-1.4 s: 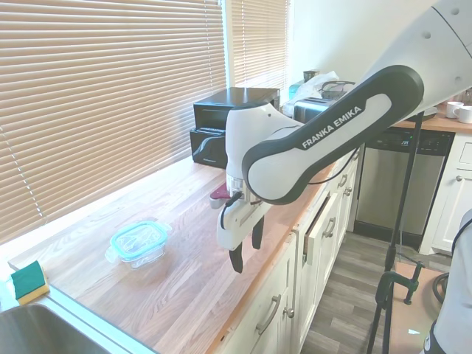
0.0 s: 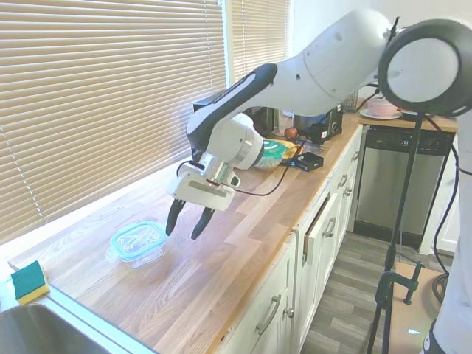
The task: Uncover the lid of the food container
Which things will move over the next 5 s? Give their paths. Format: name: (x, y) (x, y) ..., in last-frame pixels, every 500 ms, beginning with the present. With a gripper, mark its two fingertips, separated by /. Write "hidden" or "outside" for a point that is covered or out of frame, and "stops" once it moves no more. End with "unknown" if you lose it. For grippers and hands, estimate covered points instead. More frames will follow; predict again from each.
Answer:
clear container lid with teal rim: (139, 240) (139, 240) (139, 240) (139, 240) (138, 240) (136, 239) (128, 236) (120, 234) (124, 240) (154, 246) (184, 253)
gripper: (193, 238)/(170, 234) (175, 237)/(153, 229) (166, 236)/(145, 226) (167, 238)/(147, 227) (165, 240)/(150, 231) (160, 235)/(153, 231) (154, 220)/(154, 220) (130, 213)/(130, 213) (115, 214)/(115, 214) (152, 217)/(152, 217) (190, 226)/(190, 226)

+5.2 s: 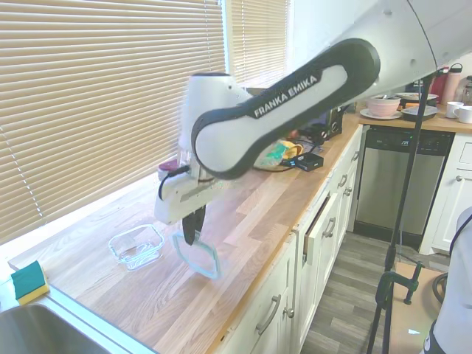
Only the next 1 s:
clear container lid with teal rim: (196, 255) (204, 289) (198, 296)
gripper: (192, 237)/(192, 237) (186, 305)/(186, 305) (174, 309)/(174, 309)

